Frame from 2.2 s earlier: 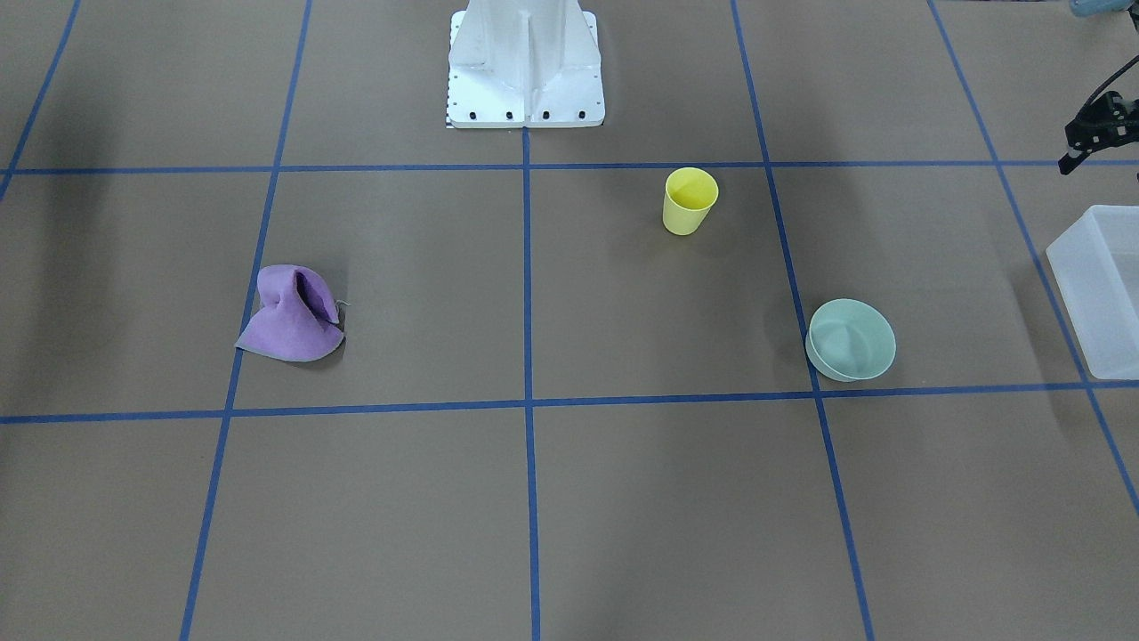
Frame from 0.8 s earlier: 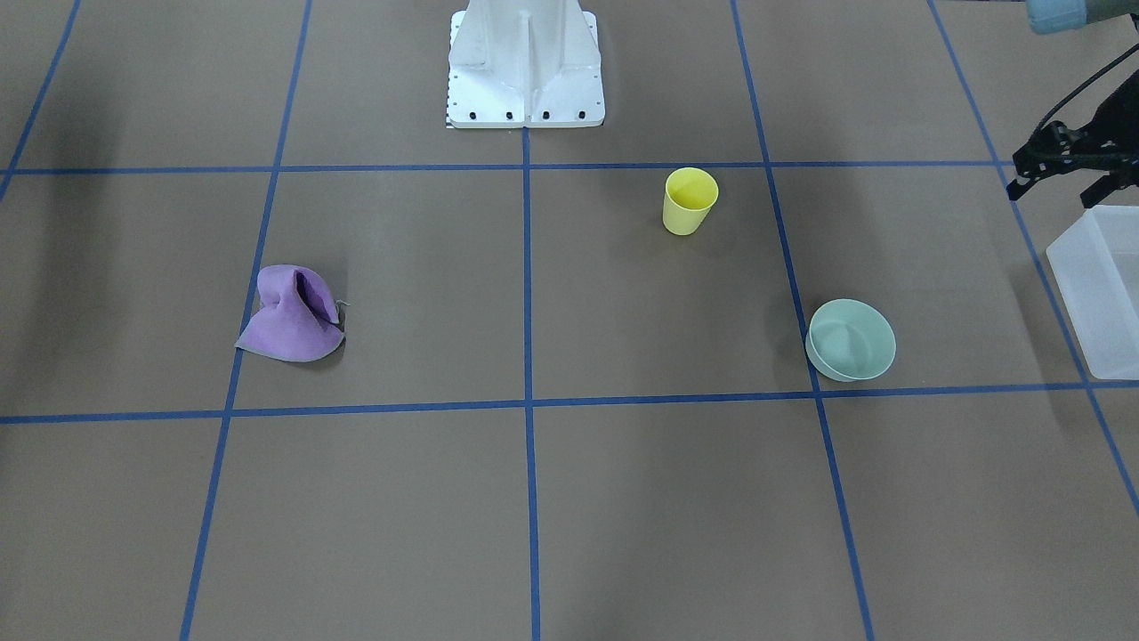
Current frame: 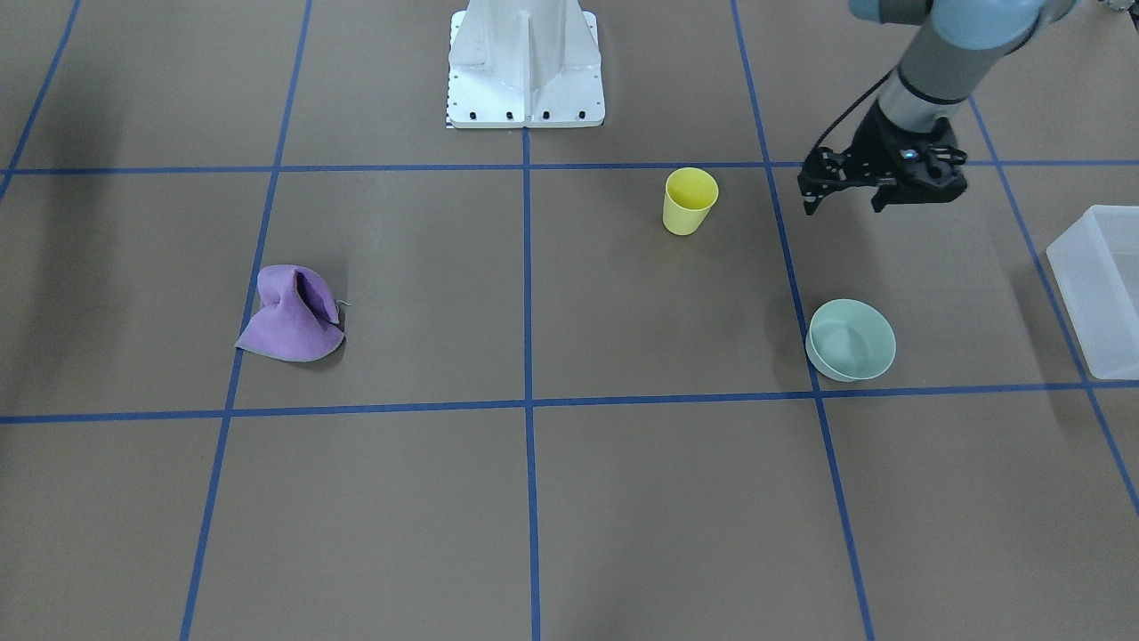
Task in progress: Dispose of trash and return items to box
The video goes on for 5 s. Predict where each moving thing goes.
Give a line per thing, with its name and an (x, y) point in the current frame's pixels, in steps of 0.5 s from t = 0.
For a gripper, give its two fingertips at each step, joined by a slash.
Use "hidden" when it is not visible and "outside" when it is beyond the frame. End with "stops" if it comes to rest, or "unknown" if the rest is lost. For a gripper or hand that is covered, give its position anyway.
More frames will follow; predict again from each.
yellow cup: (689, 201) (689, 201) (689, 201) (689, 201) (694, 201) (739, 200) (961, 230) hidden hidden hidden hidden
robot's left gripper: (839, 205)/(778, 208) (770, 190)/(713, 191) (747, 198)/(691, 201) (737, 204)/(695, 206) (710, 201)/(707, 201) (762, 200)/(761, 200) (976, 231)/(974, 231) outside outside outside outside

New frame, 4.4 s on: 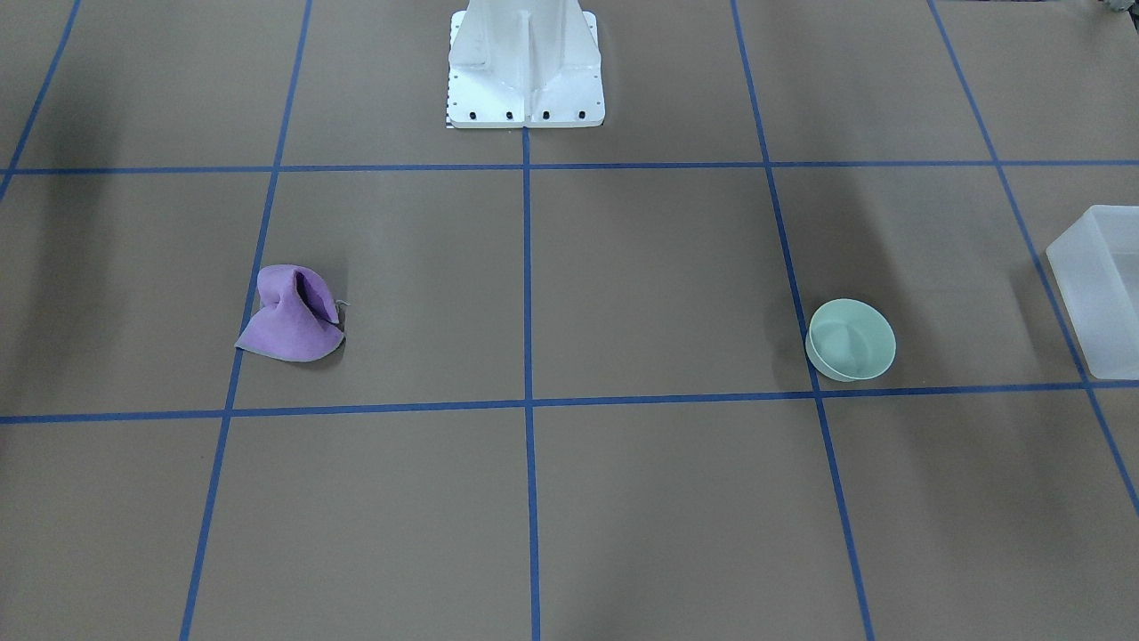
purple cloth: (292, 315) (292, 315) (292, 315) (292, 315) (292, 315) (292, 315) (292, 315) (292, 315) (292, 315) (291, 316) (266, 315)
robot's left gripper: outside outside outside outside outside (1129, 271)/(1071, 269) (1026, 286)/(972, 287) (1012, 288)/(958, 288) (1011, 287)/(957, 288) (1012, 286)/(959, 286) (1006, 295)/(951, 298)
robot's right gripper: outside outside outside outside outside outside (47, 232)/outside (244, 276)/(177, 293) (325, 272)/(265, 286) (321, 280)/(293, 286) (269, 293)/(266, 294)

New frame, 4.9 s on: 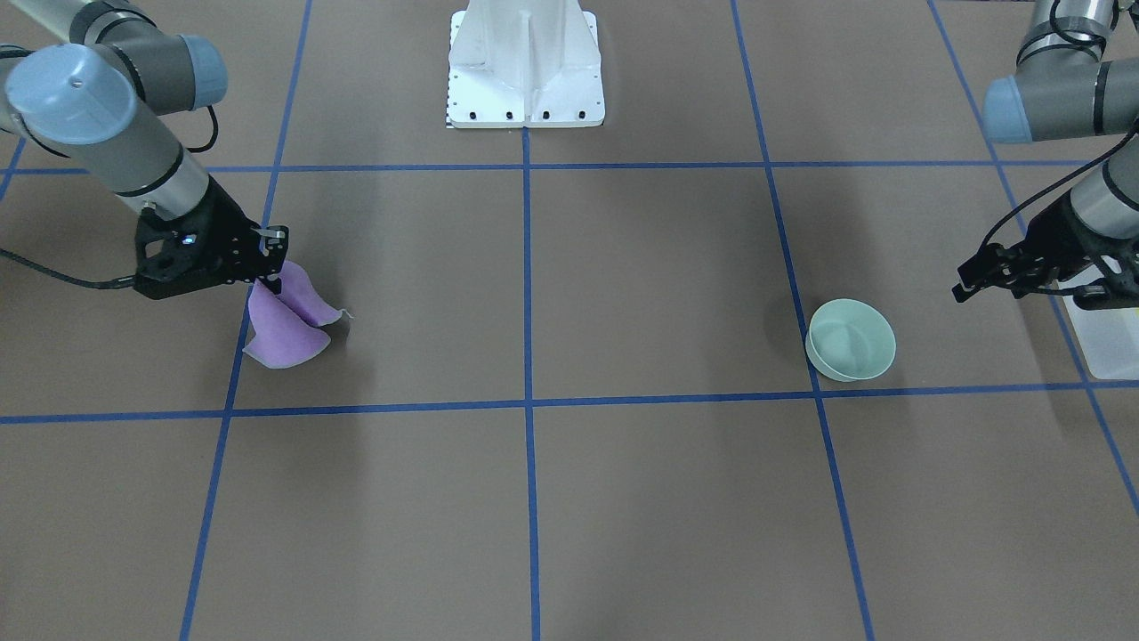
purple cloth: (288, 319) (162, 298) (35, 278) hidden hidden hidden hidden hidden hidden hidden hidden
mint green bowl: (851, 340) (851, 340) (851, 340) (851, 340) (871, 340) (899, 340) (956, 338) hidden hidden hidden hidden
robot's left gripper: (1013, 293)/(958, 295) (950, 301)/(897, 305) (929, 318)/(879, 324) (904, 330)/(872, 334) (868, 332)/(866, 333) (899, 338)/(897, 338) (1079, 339)/(1077, 339) outside outside outside outside
robot's right gripper: (287, 290)/(284, 291) (138, 289)/(135, 290) outside outside outside outside outside outside outside outside outside

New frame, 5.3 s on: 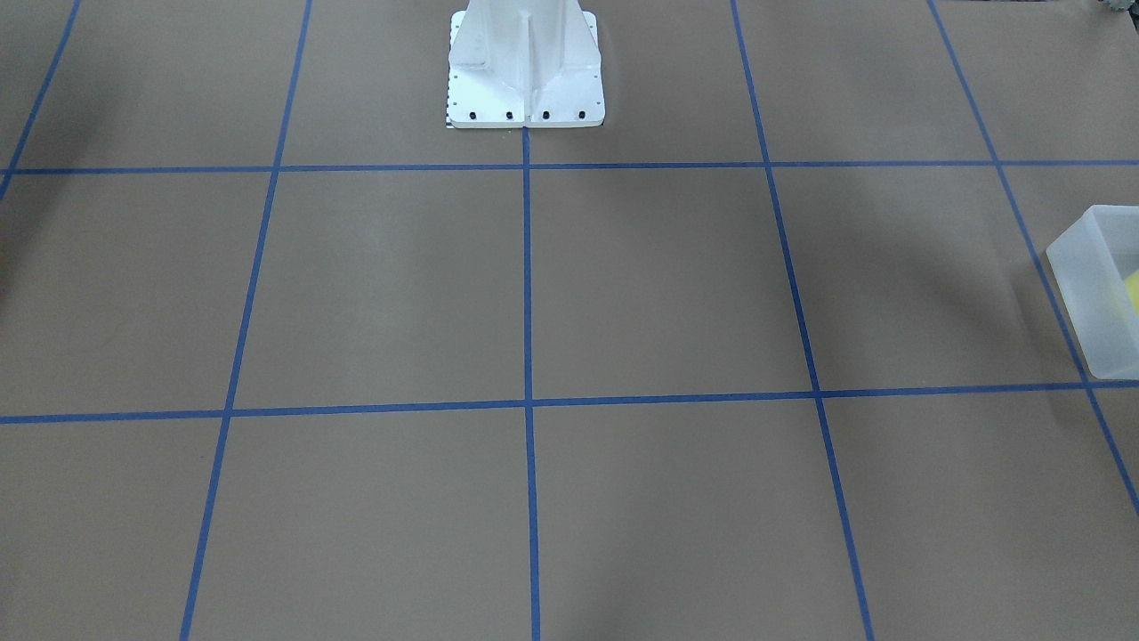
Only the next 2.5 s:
robot's left gripper: outside outside outside outside/(1102, 194) outside/(1101, 200) outside/(1101, 210)

